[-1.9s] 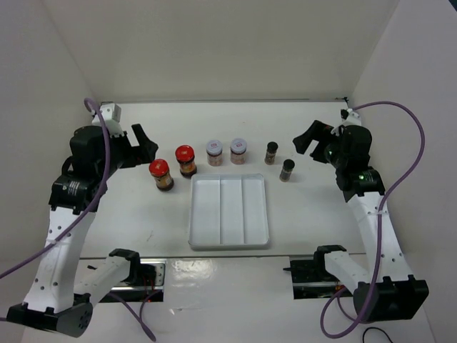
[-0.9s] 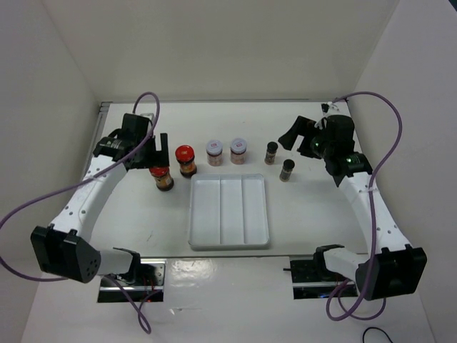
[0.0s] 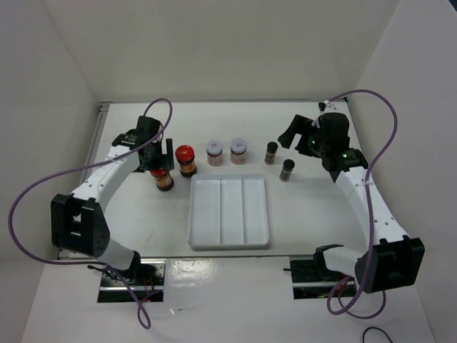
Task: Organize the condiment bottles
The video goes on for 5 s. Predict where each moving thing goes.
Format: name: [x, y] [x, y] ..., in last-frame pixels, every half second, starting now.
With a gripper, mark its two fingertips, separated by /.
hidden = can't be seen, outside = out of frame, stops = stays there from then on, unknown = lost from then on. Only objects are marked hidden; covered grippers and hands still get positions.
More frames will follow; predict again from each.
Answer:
red-lidded sauce jar: [161, 175] [161, 175] [160, 175] [159, 181] [168, 176] [187, 176] [200, 177] [208, 177] stops
robot's left gripper: [145, 170]/[169, 168] [147, 171]/[169, 169] [149, 171]/[168, 169] [147, 177]/[166, 175] [156, 171]/[176, 171] [178, 166]/[198, 169] [191, 169]/[210, 173] [199, 170]/[217, 175] [198, 172]/[216, 177] [198, 163]/[222, 169] [167, 138]/[193, 139]
robot's right gripper: [279, 138]/[300, 145] [280, 138]/[302, 145] [281, 139]/[303, 146] [281, 140]/[302, 146] [281, 141]/[303, 148] [282, 143]/[304, 150] [283, 143]/[305, 150] [283, 143]/[305, 150] [283, 144]/[305, 151] stops

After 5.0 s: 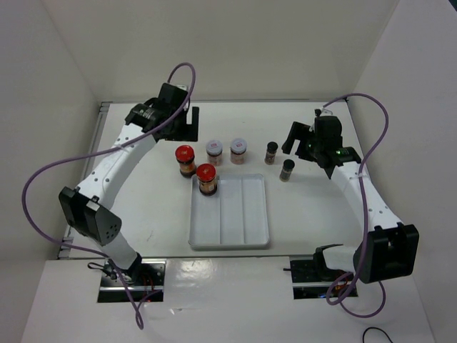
red-lidded sauce jar: [186, 161] [186, 161] [186, 161] [186, 161] [186, 161] [186, 161] [182, 162] [174, 161] [172, 177] [185, 187] [201, 196]
robot's left gripper: [168, 136]/[194, 138] [170, 151]/[194, 152] [173, 155]/[196, 157] [174, 160]/[194, 161] [174, 159]/[196, 161] [176, 160]/[194, 161] [173, 160]/[191, 162] [163, 158]/[183, 159] [161, 174]/[181, 176] [175, 184]/[195, 190] [191, 190]/[210, 197]

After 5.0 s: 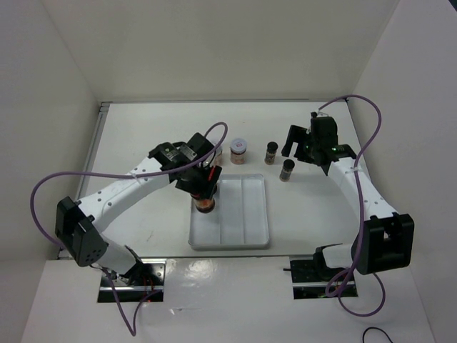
robot's left gripper: [192, 191]/[211, 198] [193, 198]/[212, 204] [195, 197]/[214, 203] [195, 196]/[217, 204] [199, 170]/[224, 178] [167, 133]/[193, 133] [157, 140]/[181, 137] [154, 142]/[177, 139] [154, 144]/[178, 141] [154, 145]/[178, 142] [152, 147]/[175, 144]
robot's right gripper: [283, 151]/[305, 157] [283, 152]/[305, 158] [283, 152]/[305, 158] [283, 152]/[305, 158] [282, 133]/[305, 139] [233, 129]/[256, 128] [230, 146]/[252, 142] [229, 147]/[250, 143] [231, 150]/[249, 146] [234, 149]/[249, 146] [237, 145]/[254, 142]

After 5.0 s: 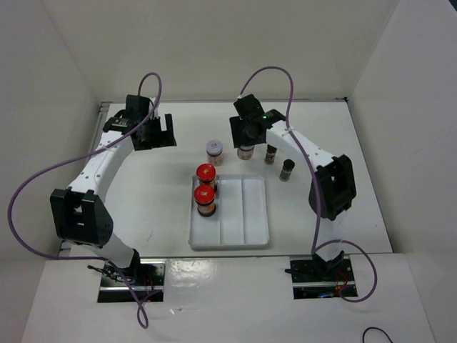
white-lidded jar: [246, 146] [242, 183] [240, 195] [233, 199] [233, 203] stops
robot's left gripper: [152, 147]/[175, 144] [151, 151]/[174, 148] [151, 155]/[174, 152] [151, 155]/[174, 152] [151, 155]/[174, 152] [151, 156]/[174, 153] [151, 156]/[174, 153] [147, 155]/[170, 151] stops
robot's right gripper: [237, 145]/[254, 142] [233, 180]/[250, 175] [229, 192]/[246, 187] [225, 197]/[242, 192] [225, 201]/[241, 196] [220, 198]/[242, 192] [223, 146]/[249, 142] [209, 152]/[232, 147] [201, 150]/[222, 144] [204, 155]/[224, 149] [208, 154]/[223, 149]

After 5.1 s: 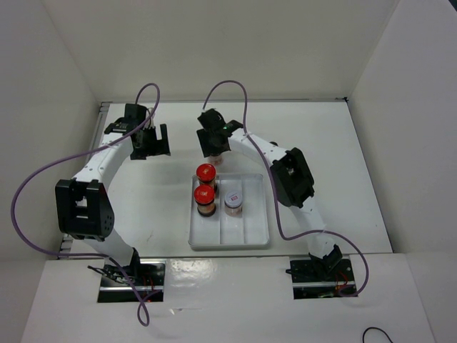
white-lidded jar: [215, 153] [224, 150] [234, 152] [233, 172] [231, 176] [231, 181] stops
robot's right gripper: [208, 154]/[223, 149] [216, 150]/[232, 145] [229, 158]/[246, 154] [226, 172]/[243, 168] [221, 178]/[238, 174] [223, 185]/[239, 180] [220, 184]/[242, 178] [227, 149]/[253, 146] [260, 136]/[284, 135] [263, 143]/[283, 142] [265, 149]/[279, 148]

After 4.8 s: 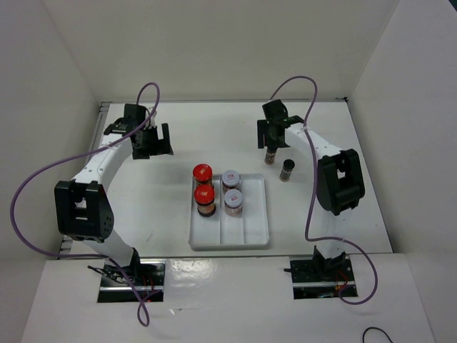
small black-capped spice bottle: [271, 153] [271, 153] [259, 151] [253, 166] [253, 178] [254, 181] stops
robot's right gripper: [263, 147]/[280, 146] [267, 149]/[278, 149] [263, 146]/[274, 145] [249, 164]/[261, 163] [249, 179]/[261, 177] [248, 179]/[260, 177] [242, 179]/[264, 176] [252, 142]/[277, 143] [280, 155]/[304, 159] [279, 167]/[296, 170] [280, 169]/[292, 171]

